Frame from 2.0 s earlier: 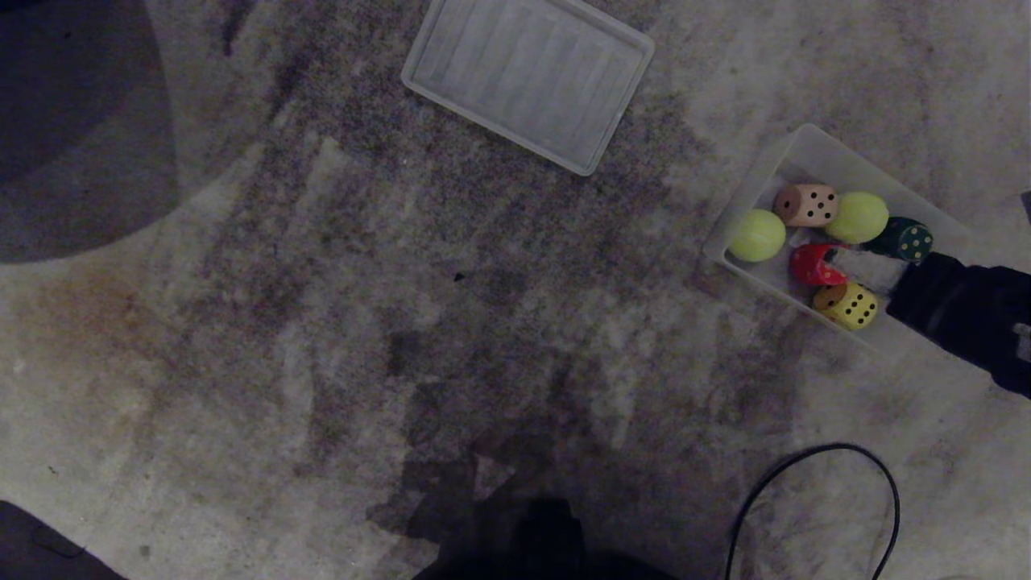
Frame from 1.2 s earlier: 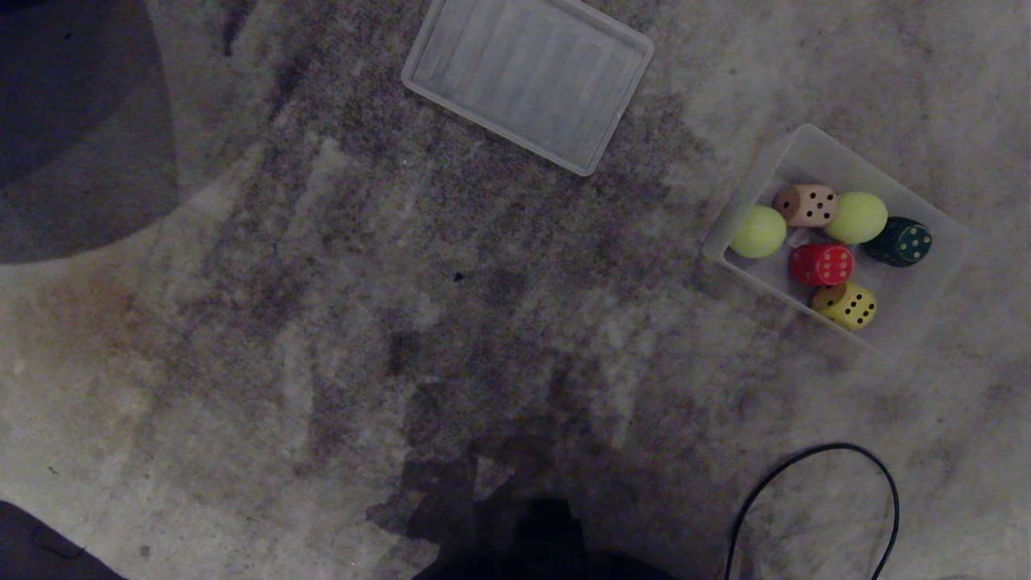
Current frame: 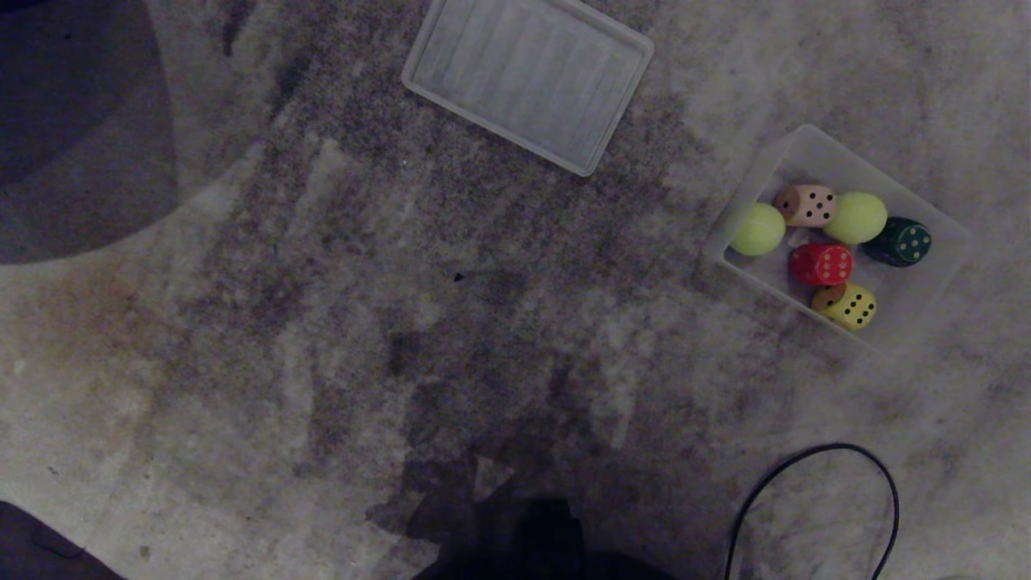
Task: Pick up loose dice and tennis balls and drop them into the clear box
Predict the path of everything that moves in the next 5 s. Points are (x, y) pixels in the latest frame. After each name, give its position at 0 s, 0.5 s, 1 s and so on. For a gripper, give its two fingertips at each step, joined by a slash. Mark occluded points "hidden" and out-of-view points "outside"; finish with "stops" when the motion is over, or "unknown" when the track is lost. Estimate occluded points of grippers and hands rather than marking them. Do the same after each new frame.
yellow-green tennis ball: (756, 229) (751, 233) (725, 256) (705, 277) (691, 298) (678, 320) (670, 338) (693, 346) (796, 396) (804, 417) (812, 441)
translucent ribbed plastic lid: (528, 68) (528, 77) (527, 117) (527, 159) (527, 193) (526, 226) (525, 253) (552, 254) (662, 267) (669, 282) (674, 300)

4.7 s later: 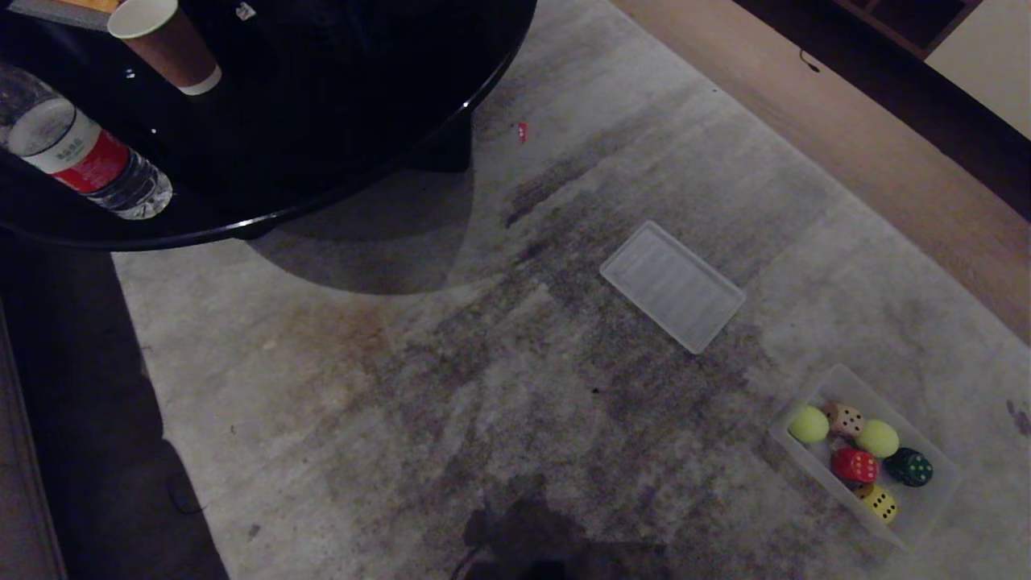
yellow-green tennis ball: (807, 424) (815, 450) (824, 460) (835, 444) (849, 431) (862, 422) (876, 414) (883, 409) stops
translucent ribbed plastic lid: (672, 287) (676, 306) (682, 308) (692, 285) (706, 262) (720, 242) (734, 222) (741, 211) stops
robot's right gripper: outside outside outside outside outside outside outside outside (989, 380)/(991, 380) (864, 301)/(865, 302) (797, 291)/(826, 314)

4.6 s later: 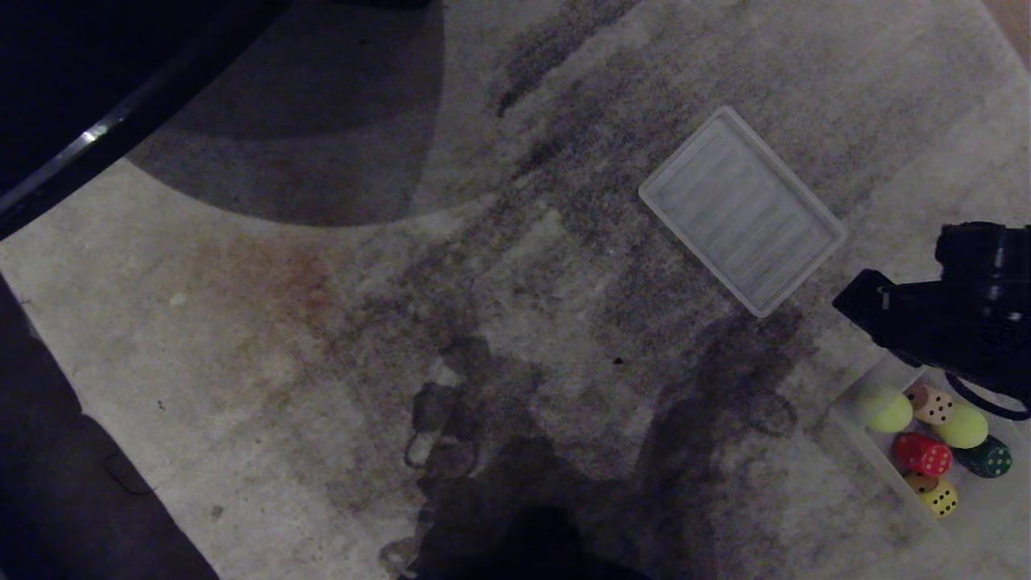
translucent ribbed plastic lid: (741, 211) (741, 211) (741, 211) (753, 218) (764, 225) (784, 257) (836, 387) (888, 518) (899, 547) stops
robot's right gripper: (847, 301)/(849, 302) (791, 287)/(824, 314) (770, 278)/(810, 318) (783, 305)/(784, 306) (797, 306)/(798, 308) (873, 326)/(875, 328) outside outside stops

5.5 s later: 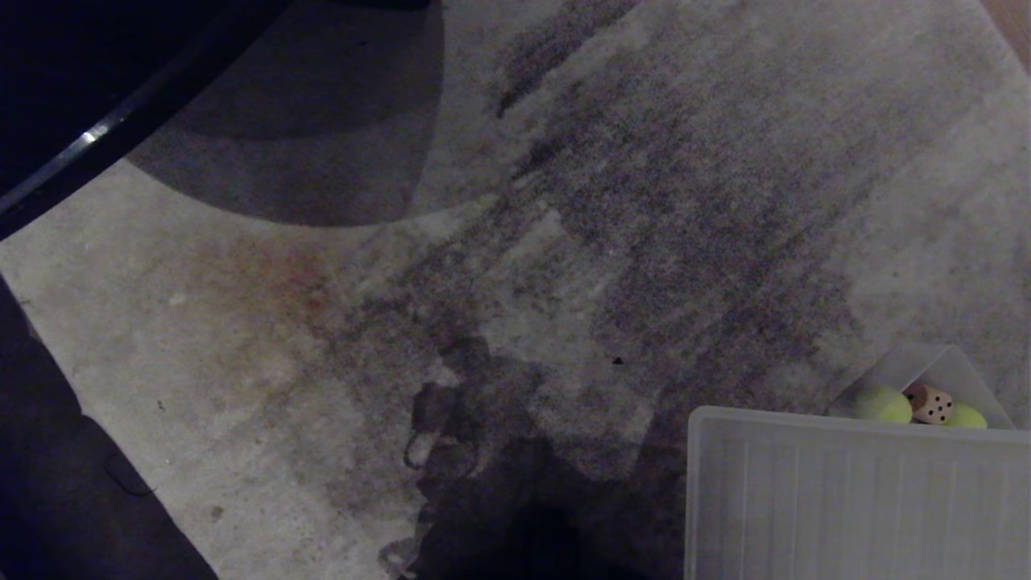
yellow-green tennis ball: (883, 409) (885, 411) (886, 412) hidden hidden hidden (968, 379) (946, 356) (877, 298) (775, 242) (685, 208)

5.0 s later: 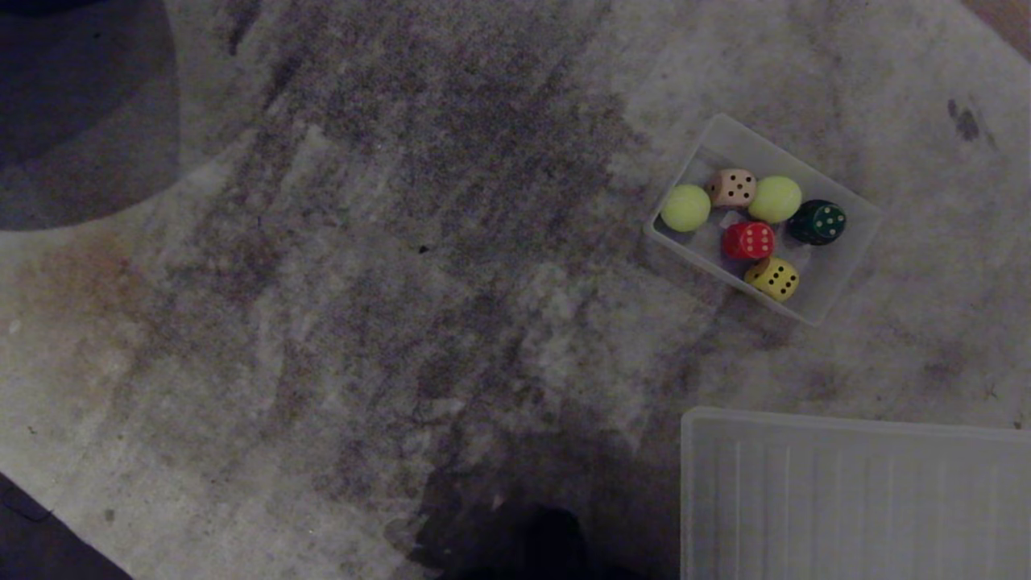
translucent ribbed plastic lid: (894, 549) (908, 510) (897, 353) (835, 211) (784, 187) (747, 193) (755, 209) (762, 219) (766, 220) stops
robot's right gripper: outside outside outside (948, 288)/(950, 289) (848, 258)/(850, 259) (826, 277)/(828, 278) (842, 294)/(844, 295) (851, 296)/(852, 296) (857, 304)/(859, 305) (849, 305)/(850, 306) (823, 297)/(857, 315)

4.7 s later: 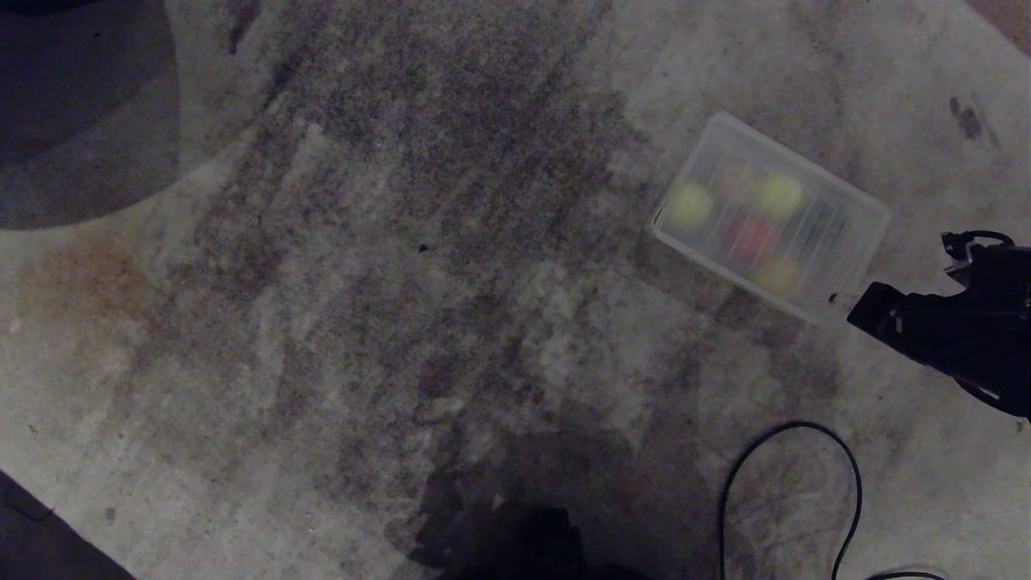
robot's right gripper: (840, 301)/(852, 308) (820, 296)/(861, 318) (812, 311)/(867, 339) (805, 305)/(863, 334) (803, 298)/(864, 324) (811, 290)/(873, 317) (828, 274)/(888, 311) (799, 340)/(862, 381) (784, 341)/(847, 379) (781, 334)/(843, 373) (785, 328)/(847, 366)

